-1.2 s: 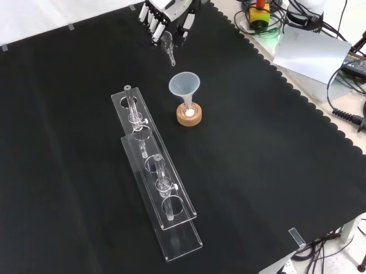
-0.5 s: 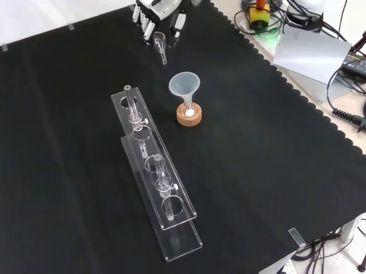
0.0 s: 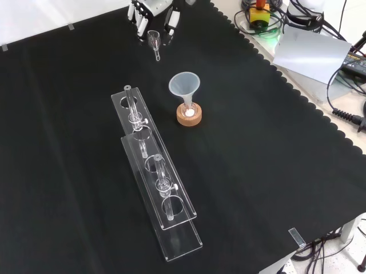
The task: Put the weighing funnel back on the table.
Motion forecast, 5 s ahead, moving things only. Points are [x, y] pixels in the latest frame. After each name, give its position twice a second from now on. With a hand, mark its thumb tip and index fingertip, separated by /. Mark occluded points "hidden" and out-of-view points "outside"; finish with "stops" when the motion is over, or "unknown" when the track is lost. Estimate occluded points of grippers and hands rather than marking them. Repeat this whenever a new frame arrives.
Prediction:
glass weighing funnel: [155, 44] [148, 47] [145, 55] [146, 66] [145, 71] [144, 76] [145, 81] [145, 85] [146, 87] stops
white robot hand: [166, 44]/[142, 42] [159, 47]/[135, 46] [156, 55]/[133, 54] [156, 65]/[135, 65] [154, 71]/[134, 70] [154, 76]/[134, 75] [154, 81]/[134, 81] [154, 85]/[134, 84] [155, 87]/[135, 87] [156, 88]/[136, 87] [156, 83]/[132, 83]

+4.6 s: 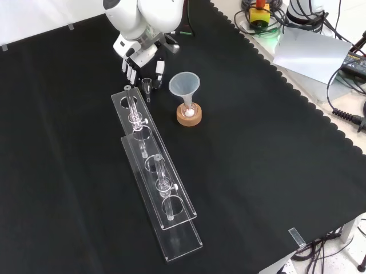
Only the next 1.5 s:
white robot hand: [157, 88]/[136, 87] [155, 81]/[131, 81] [154, 75]/[127, 76] [153, 70]/[123, 71]

